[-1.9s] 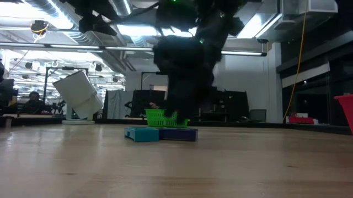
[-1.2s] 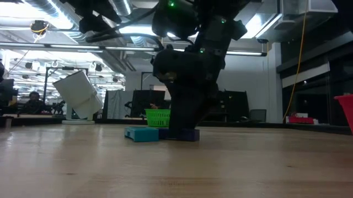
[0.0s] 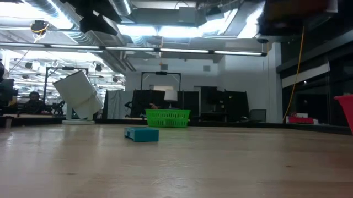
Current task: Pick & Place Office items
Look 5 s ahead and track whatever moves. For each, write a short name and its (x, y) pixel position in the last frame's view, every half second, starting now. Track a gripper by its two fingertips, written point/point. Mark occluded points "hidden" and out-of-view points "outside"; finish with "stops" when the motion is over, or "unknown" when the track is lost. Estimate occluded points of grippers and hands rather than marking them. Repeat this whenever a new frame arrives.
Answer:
teal box: (141, 134) (141, 134) (141, 134) (141, 134) (141, 134) (141, 134) (141, 134) (141, 134) (140, 134) (147, 134) (162, 134)
robot's left gripper: (117, 35)/(122, 24) (117, 35)/(122, 24) (118, 35)/(122, 24) (123, 27)/(127, 15) outside (107, 30)/(109, 12) (99, 55)/(98, 36) (95, 47)/(92, 27) (87, 35)/(79, 17) (79, 42)/(70, 25) (76, 49)/(67, 33)
robot's right gripper: (280, 0)/(275, 31) outside outside outside (143, 15)/(162, 48) (137, 19)/(153, 47) (135, 73)/(159, 94) (121, 128)/(153, 140) (121, 126)/(152, 137) (121, 136)/(152, 147) (157, 156)/(180, 157)

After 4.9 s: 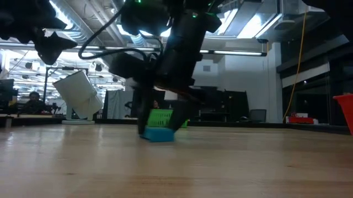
teal box: (157, 134) (175, 125) (185, 81) (259, 26) hidden hidden hidden hidden hidden hidden hidden
red plastic basket: (350, 114) (350, 114) (350, 114) (350, 114) (350, 114) (350, 114) (349, 118) (346, 124) (338, 126) stops
robot's left gripper: (78, 45)/(69, 28) (76, 48)/(67, 31) (73, 42)/(61, 24) (73, 40)/(60, 21) (73, 43)/(60, 25) (70, 65)/(57, 50) stops
robot's right gripper: (144, 153)/(171, 157) (163, 152)/(179, 153) (162, 99)/(176, 104) (245, 33)/(256, 42) outside outside outside outside outside/(325, 32) outside outside

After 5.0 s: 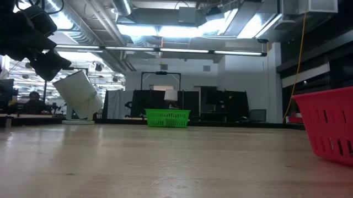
robot's right gripper: outside outside outside outside outside (254, 15)/(244, 37) (270, 53)/(258, 70) (278, 77)/(268, 88) (300, 51)/(278, 65) (307, 26)/(283, 49) (306, 26)/(283, 49)

